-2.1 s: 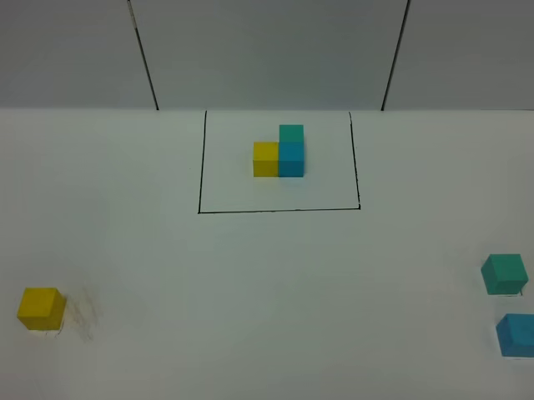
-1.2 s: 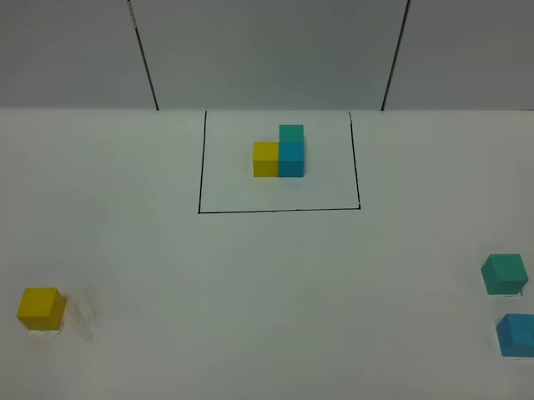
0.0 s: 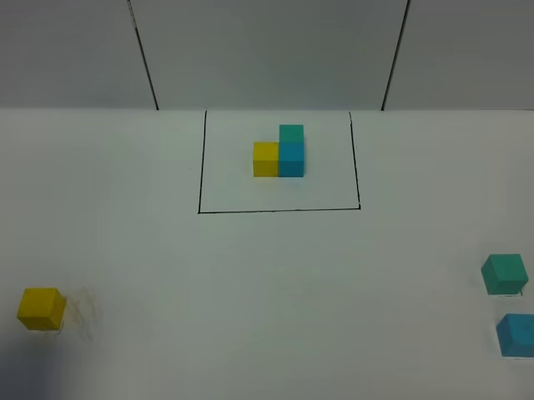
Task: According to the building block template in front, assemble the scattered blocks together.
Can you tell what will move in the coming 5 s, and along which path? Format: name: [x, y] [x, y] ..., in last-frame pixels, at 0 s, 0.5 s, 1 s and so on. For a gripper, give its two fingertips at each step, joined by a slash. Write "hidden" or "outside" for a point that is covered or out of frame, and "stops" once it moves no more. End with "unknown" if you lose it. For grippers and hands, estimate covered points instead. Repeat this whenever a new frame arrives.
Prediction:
yellow cube: [42, 308] [42, 308] [42, 308] [42, 308] [42, 308] [42, 308] [42, 308] [87, 270] [163, 248] [202, 264] [234, 273]
left gripper: outside [2, 278]/[18, 268] [18, 286]/[34, 277] [39, 295]/[53, 289] [51, 302]/[64, 296] [48, 304]/[60, 296] [45, 306]/[56, 297] [86, 270]/[98, 259] [159, 255]/[169, 238] [201, 277]/[207, 252] [236, 286]/[239, 260]

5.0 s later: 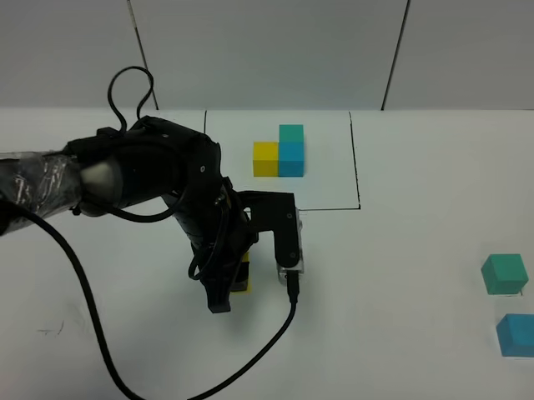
yellow cube: [234, 273] [243, 284] [253, 286] stops
left gripper: [236, 286]/[239, 260] [243, 298]/[247, 272] [254, 300]/[257, 274] [254, 303]/[256, 276] [254, 302]/[257, 275] [254, 297]/[261, 272] outside outside outside outside outside

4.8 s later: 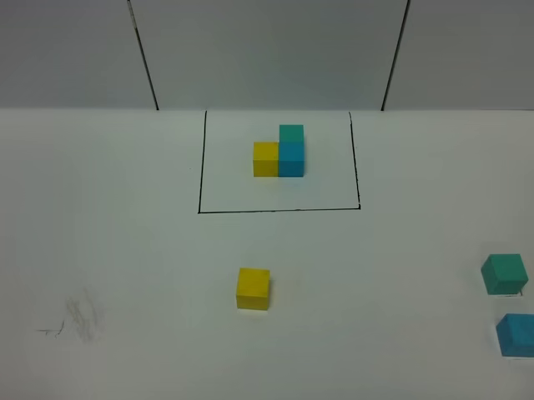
right gripper: outside outside outside outside outside outside outside outside [528, 334]/[513, 318] [514, 339]/[499, 326] [501, 341]/[491, 330]

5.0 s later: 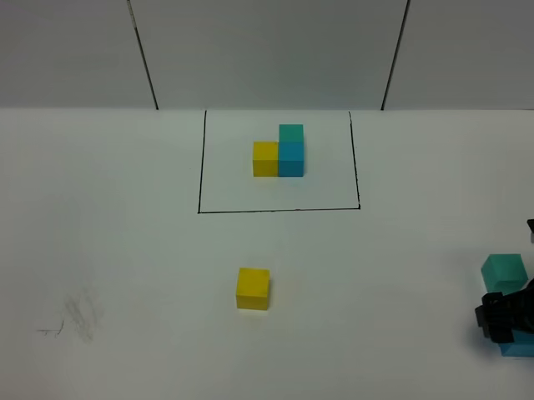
blue cube: [519, 335] [519, 335] [512, 329] [472, 294] [385, 273] [333, 268] [311, 274] [298, 275] [291, 273] [285, 281] [280, 288]
right gripper: [501, 341]/[491, 330] [500, 346]/[491, 335] [511, 339]/[501, 321] [479, 306]/[466, 281] [386, 287]/[384, 261] [333, 284]/[334, 257] [312, 289]/[311, 262] [298, 290]/[296, 263] [292, 288]/[290, 262] [287, 295]/[285, 269] [282, 302]/[280, 276]

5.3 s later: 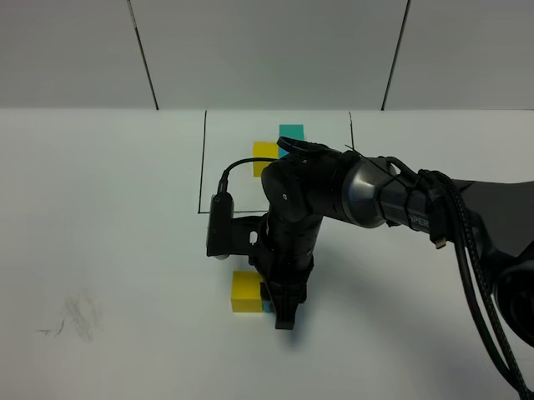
green cube: hidden hidden [505, 274] [505, 274] [505, 274] [505, 274] [505, 274] [505, 274] [505, 274] [504, 274] [485, 261]
right gripper: [279, 306]/[279, 280] [278, 307]/[277, 280] [277, 312]/[277, 275] [317, 275]/[312, 242] [384, 209]/[371, 189] [472, 217]/[460, 206] [495, 250]/[485, 239] [491, 261]/[483, 250] [482, 274]/[476, 261] [485, 281]/[479, 266] [477, 267]/[472, 251]

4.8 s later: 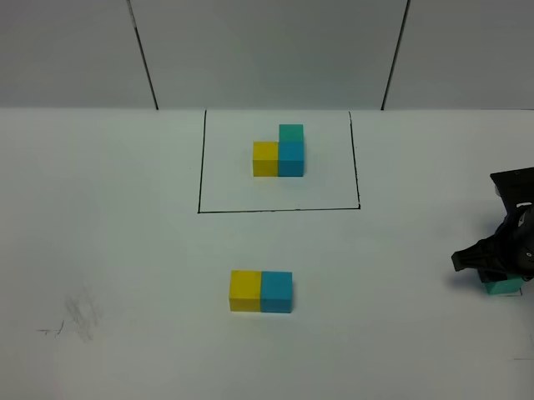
green cube: [502, 273] [467, 247] [432, 221] [391, 210] [340, 219] [305, 225] [291, 232] [278, 242] [281, 249] [281, 256] [280, 264]
right gripper: [494, 280]/[487, 264] [459, 252]/[455, 237] [424, 225]/[422, 210] [385, 212]/[385, 199] [338, 220]/[340, 206] [305, 228]/[306, 213] [291, 235]/[292, 220] [278, 245]/[279, 230] [281, 253]/[282, 237] [281, 259]/[282, 244] [280, 267]/[281, 252]

